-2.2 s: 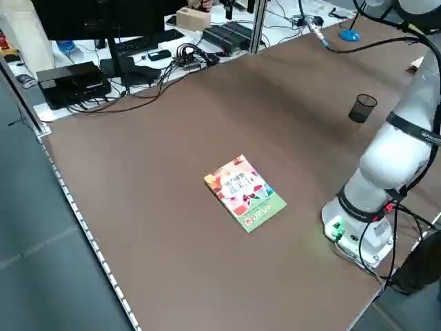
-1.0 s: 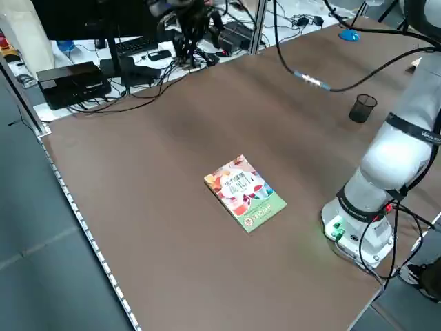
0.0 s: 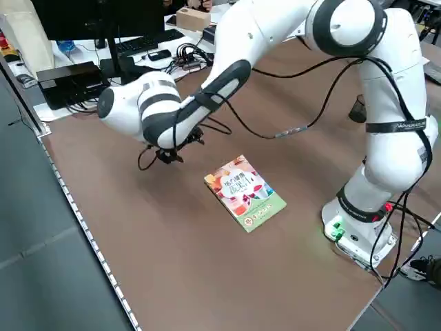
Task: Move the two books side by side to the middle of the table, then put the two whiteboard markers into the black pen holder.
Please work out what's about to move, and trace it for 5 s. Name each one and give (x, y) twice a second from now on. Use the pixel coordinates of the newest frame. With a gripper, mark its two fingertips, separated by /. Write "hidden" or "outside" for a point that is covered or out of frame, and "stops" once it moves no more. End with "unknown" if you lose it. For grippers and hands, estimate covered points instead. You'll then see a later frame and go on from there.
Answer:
colorful green and pink book: (245, 194) (245, 194) (245, 194) (248, 194) (251, 188) (253, 158) (255, 128) (262, 94) (276, 70) (289, 64) (294, 70)
robot's left gripper: (202, 144)/(182, 160) (211, 164)/(194, 180) (219, 173)/(205, 189) (225, 171)/(212, 187) (221, 179)/(218, 182) (224, 163)/(222, 166) (228, 118)/(226, 122) (232, 70)/(231, 74) (252, 48)/(251, 52) (269, 46)/(267, 49) (283, 52)/(281, 55)
robot's right gripper: (416, 44)/(422, 34) (411, 57)/(419, 48) (415, 61)/(424, 51) (421, 65)/(426, 60) (423, 64)/(425, 62) (435, 41)/(437, 39) outside outside outside (350, 3)/(350, 0) (329, 33)/(328, 31)

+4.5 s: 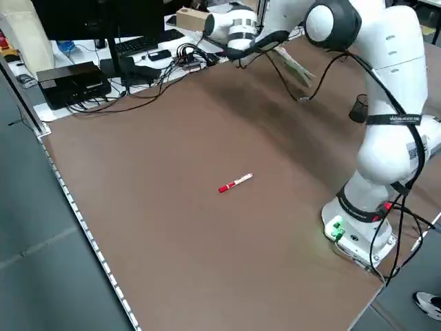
colorful green and pink book: (289, 64) (294, 70) (299, 77) (300, 82) (299, 87) stops
robot's left gripper: (269, 46)/(267, 49) (283, 52)/(281, 55) (282, 62)/(280, 65) (280, 69)/(278, 72) (283, 69)/(278, 79) (279, 55)/(268, 71) (270, 43)/(255, 58) (261, 40)/(242, 50) (255, 70)/(230, 74) (249, 107)/(226, 104) (237, 143)/(218, 134)
robot's right gripper: (350, 3)/(350, 0) (329, 33)/(328, 31) (317, 54)/(316, 53) (314, 63)/(313, 62) (317, 62)/(312, 56) (320, 45)/(316, 36) (366, 13)/(363, 5) outside (423, 12)/(429, 12) (412, 37)/(422, 42) (413, 53)/(427, 56)

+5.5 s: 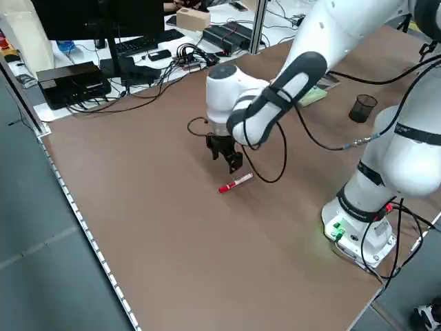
white marker with red cap: (236, 183) (236, 184) (236, 185) (234, 182) (239, 164) (256, 125) (276, 96) (304, 81) (331, 66) (344, 65) (347, 73)
robot's left gripper: (232, 171)/(216, 158) (234, 183)/(221, 172) (235, 187)/(224, 177) (231, 189)/(224, 182) (228, 176)/(225, 173) (242, 122)/(239, 120) (279, 97)/(275, 95) (310, 76)/(307, 74) (332, 66)/(329, 63) (347, 57)/(345, 54) (346, 71)/(344, 68)
robot's right gripper: (421, 62)/(437, 66) (426, 67)/(440, 71) (428, 69)/(431, 69) (427, 68)/(430, 69) (433, 43)/(437, 44) outside outside outside outside outside (368, 1)/(370, 2)

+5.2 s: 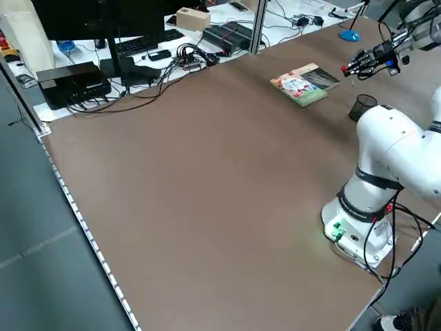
white marker with red cap: (348, 76) (354, 81) (360, 86) (362, 94) (360, 104) stops
white marker with red cap: hidden hidden hidden hidden hidden hidden hidden (371, 36) (372, 63) (372, 81) (371, 86)
robot's left gripper: (344, 75)/(343, 72) (352, 82)/(351, 79) (356, 86)/(355, 84) (362, 89)/(360, 84) (365, 87)/(357, 73) (348, 66)/(333, 53) (325, 48)/(304, 39) (299, 33)/(274, 27) (283, 25)/(259, 23) (269, 17)/(247, 22) (253, 19)/(232, 25)
robot's right gripper: (364, 3)/(367, 4) (361, 6)/(363, 7) (361, 6)/(363, 7) (361, 6)/(363, 8) (361, 7)/(363, 8) (364, 9)/(367, 11) (374, 7)/(376, 8) (396, 22)/(399, 24) (398, 54)/(401, 57) (388, 67)/(391, 70) (388, 69)/(391, 72)

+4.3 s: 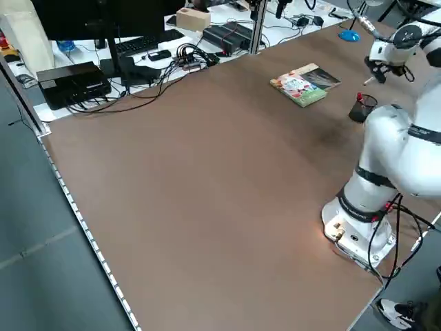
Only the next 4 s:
white marker with red cap: (372, 79) (371, 84) (371, 89) (370, 94) (369, 96) (368, 98) stops
robot's left gripper: (277, 17)/(254, 19) (258, 20)/(236, 25) (255, 16)/(236, 23) (256, 17)/(237, 24) (253, 18)/(233, 24) (251, 17)/(232, 24) (248, 15)/(228, 22) stops
robot's right gripper: (389, 65)/(392, 68) (388, 69)/(390, 72) (389, 73)/(391, 75) (389, 79)/(391, 82) (385, 81)/(389, 86) (382, 72)/(394, 87) (389, 14)/(396, 32) outside/(382, 2) outside

